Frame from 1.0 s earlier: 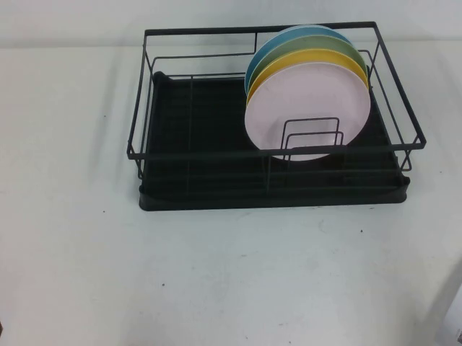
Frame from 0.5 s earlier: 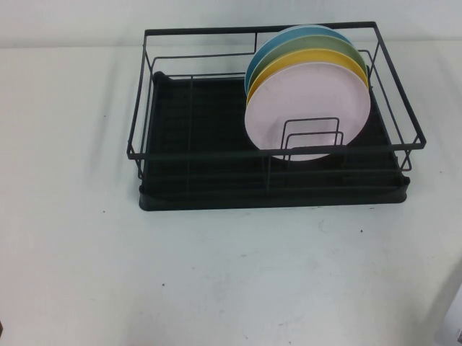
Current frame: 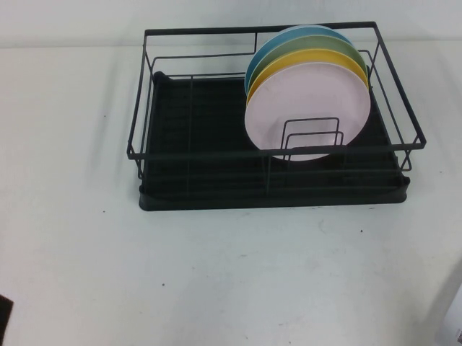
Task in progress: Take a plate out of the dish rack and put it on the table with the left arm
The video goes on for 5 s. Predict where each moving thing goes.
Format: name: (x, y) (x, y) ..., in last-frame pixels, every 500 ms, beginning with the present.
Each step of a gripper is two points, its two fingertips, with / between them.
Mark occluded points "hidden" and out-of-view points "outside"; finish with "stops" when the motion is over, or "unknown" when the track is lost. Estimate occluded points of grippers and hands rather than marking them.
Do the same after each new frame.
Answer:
pink plate: (308, 111) (308, 111) (308, 111) (308, 111) (308, 111) (308, 111) (308, 111) (310, 111) (310, 121) (308, 139) (289, 179)
robot's left gripper: (5, 307)/(5, 307) outside (46, 238)/(46, 238) (119, 88)/(120, 89) (249, 46)/(262, 79) (298, 54)/(311, 82) (299, 59)/(313, 84) (294, 72)/(306, 92) (300, 60)/(303, 64) (304, 13)/(308, 16) (239, 238)/(242, 240)

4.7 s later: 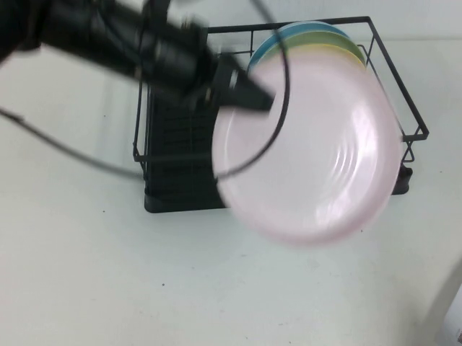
pink plate: (307, 146) (277, 200) (247, 254) (229, 287) stops
robot's left gripper: (272, 97)/(275, 98) (218, 292)/(221, 294) (198, 258)/(205, 259) (151, 219)/(176, 228) (114, 231)/(114, 231) outside outside (15, 328)/(15, 328) (15, 329)/(15, 329) (15, 329)/(15, 329) (11, 328)/(11, 328)

